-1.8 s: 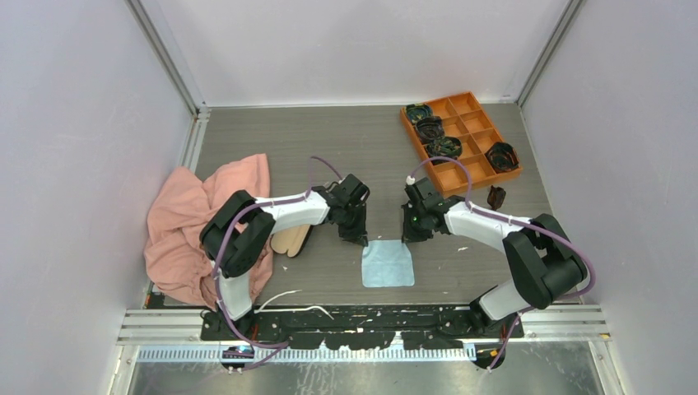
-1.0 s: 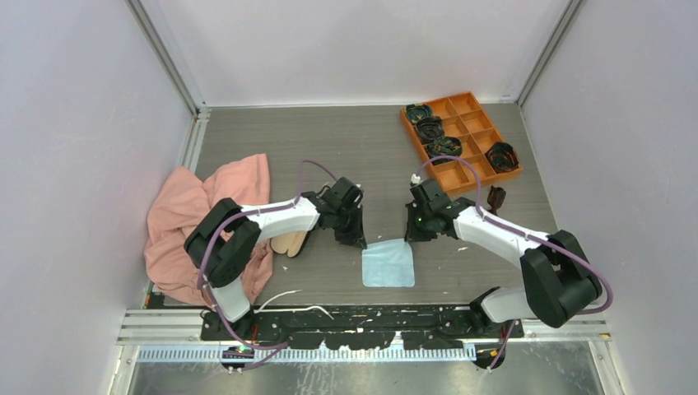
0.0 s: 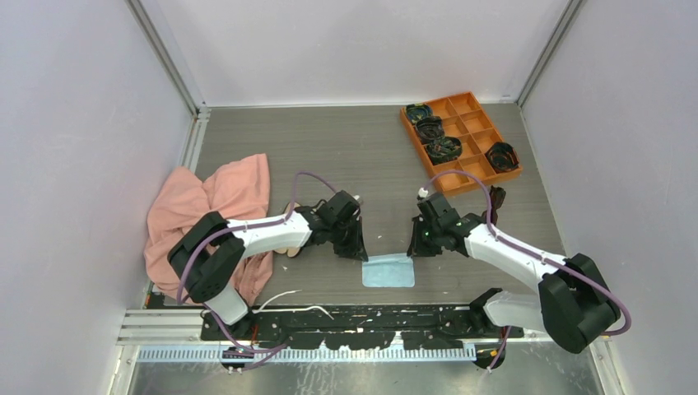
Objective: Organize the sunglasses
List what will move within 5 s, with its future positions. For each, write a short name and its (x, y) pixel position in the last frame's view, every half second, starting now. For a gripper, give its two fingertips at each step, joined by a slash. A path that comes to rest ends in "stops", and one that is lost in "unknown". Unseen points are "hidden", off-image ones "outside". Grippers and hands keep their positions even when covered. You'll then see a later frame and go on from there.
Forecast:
robot's left gripper: (366, 259)/(367, 259) (367, 263)/(368, 263) (365, 269)/(366, 269) (366, 272)/(367, 272) (359, 271)/(365, 271) (376, 265)/(381, 264) (380, 268)/(384, 267) (382, 268)/(386, 267) (381, 269)/(385, 268) (380, 266)/(384, 265) (361, 257)/(366, 257)
robot's right gripper: (409, 254)/(409, 254) (409, 262)/(409, 262) (408, 266)/(408, 266) (407, 268)/(407, 268) (404, 266)/(412, 267) (394, 258)/(403, 260) (391, 268)/(400, 269) (394, 270)/(403, 271) (388, 268)/(399, 269) (398, 268)/(408, 269) (405, 274)/(415, 276)

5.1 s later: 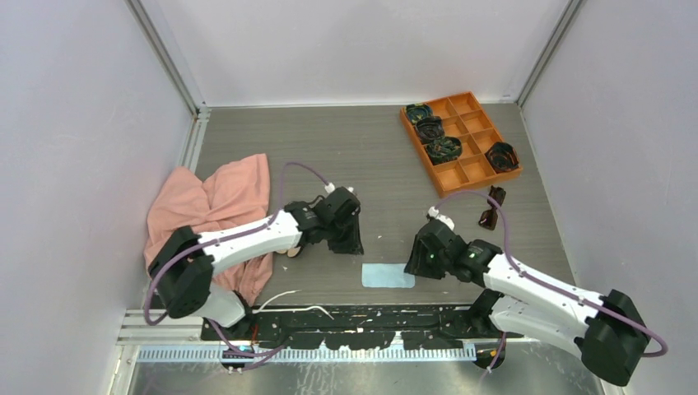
black glasses case with tan lining: (294, 232) (294, 232) (304, 236) (319, 241) (347, 252) (370, 256) (394, 259) (387, 258) (382, 258) (384, 258) (380, 253)
robot's left gripper: (356, 251)/(362, 250) (310, 222)/(318, 220) (307, 232)/(314, 229) (325, 235)/(332, 232) (361, 251)/(368, 250) (371, 255)/(378, 255) (358, 238)/(365, 238) (333, 256)/(342, 255) (333, 262)/(348, 260) (342, 260)/(362, 257) (347, 260)/(365, 258)
robot's right gripper: (406, 270)/(416, 272) (411, 257)/(421, 259) (413, 258)/(424, 260) (413, 258)/(425, 260) (414, 258)/(426, 260) (415, 258)/(426, 259) (415, 257)/(426, 259) (415, 257)/(426, 259) (411, 257)/(423, 259) (391, 258)/(411, 262) (395, 261)/(399, 261)

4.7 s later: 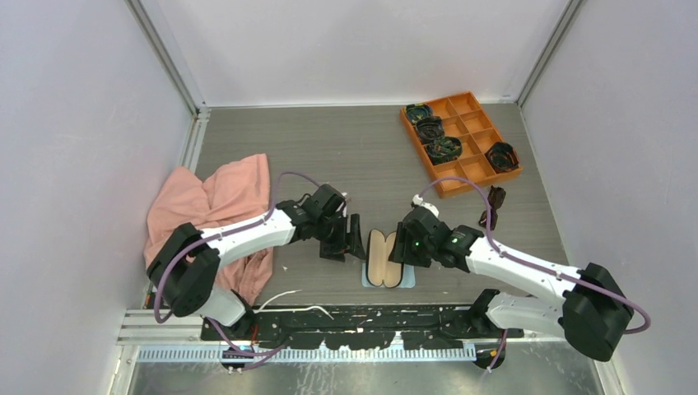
black glasses case with tan lining: (385, 259) (375, 247) (363, 237) (349, 230) (340, 226) (340, 226) (340, 226) (340, 226) (340, 226) (340, 226) (350, 232)
robot's left gripper: (345, 260)/(365, 257) (343, 255)/(362, 252) (319, 237)/(337, 232) (314, 240)/(333, 235) (314, 242)/(332, 237) (314, 234)/(330, 228) (322, 238)/(339, 235) (323, 263)/(338, 260) (340, 274)/(356, 271) (338, 227)/(354, 221) (361, 234)/(376, 230)
robot's right gripper: (390, 258)/(405, 261) (396, 259)/(397, 259) (367, 235)/(369, 236) (351, 230)/(366, 234) (364, 230)/(383, 235) (394, 241)/(415, 246) (402, 256)/(425, 260) (404, 264)/(424, 268) (404, 269)/(421, 273) stops

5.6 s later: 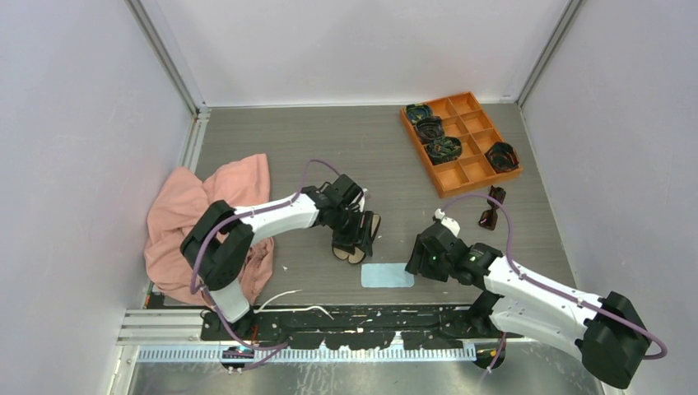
robot's left gripper: (355, 252)/(371, 253) (331, 242)/(348, 241) (325, 254)/(341, 250) (323, 260)/(340, 257) (320, 237)/(335, 235) (322, 231)/(337, 229) (317, 256)/(331, 253) (335, 275)/(350, 275) (352, 270)/(371, 272) (358, 280)/(374, 280) (363, 277)/(378, 276)

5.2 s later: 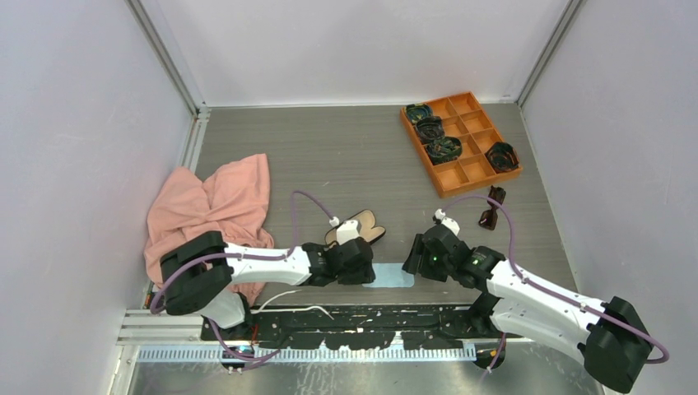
robot's left gripper: (358, 276)/(373, 275) (361, 275)/(373, 274) (365, 276)/(372, 275) (371, 276)/(372, 276) (373, 277)/(373, 277) (374, 277)/(376, 277) (374, 277)/(375, 277) (374, 277)/(375, 277) (368, 277)/(369, 277) (361, 276)/(362, 276) (358, 279)/(359, 279)
robot's right gripper: (404, 267)/(421, 272) (403, 268)/(419, 272) (402, 269)/(413, 272) (404, 271)/(412, 272) (404, 271)/(409, 273) (401, 271)/(408, 273) (400, 270)/(410, 272) (400, 270)/(408, 271) (403, 269)/(419, 273) (397, 274)/(409, 276) (395, 276)/(404, 276)

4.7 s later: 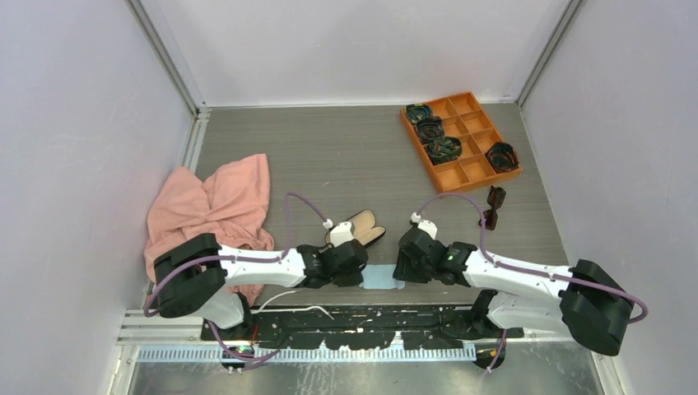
light blue cleaning cloth: (382, 276) (380, 277) (376, 277) (375, 277) (372, 277) (372, 277) (373, 270) (364, 256) (356, 246) (358, 250) (359, 252)
robot's left gripper: (360, 277)/(361, 277) (358, 279)/(359, 279) (353, 278)/(354, 278) (351, 277)/(352, 277) (352, 279)/(353, 279) (352, 279)/(353, 279) (363, 271)/(364, 270) (352, 258)/(353, 258) (336, 248)/(337, 248) (343, 256)/(344, 256) (343, 260)/(344, 260)
robot's right gripper: (395, 275)/(404, 276) (394, 276)/(402, 276) (391, 274)/(402, 274) (392, 276)/(402, 275) (388, 278)/(396, 277) (385, 277)/(386, 277) (393, 275)/(393, 275) (379, 253)/(379, 253) (369, 231)/(369, 231) (368, 234)/(368, 234) (376, 242)/(376, 242)

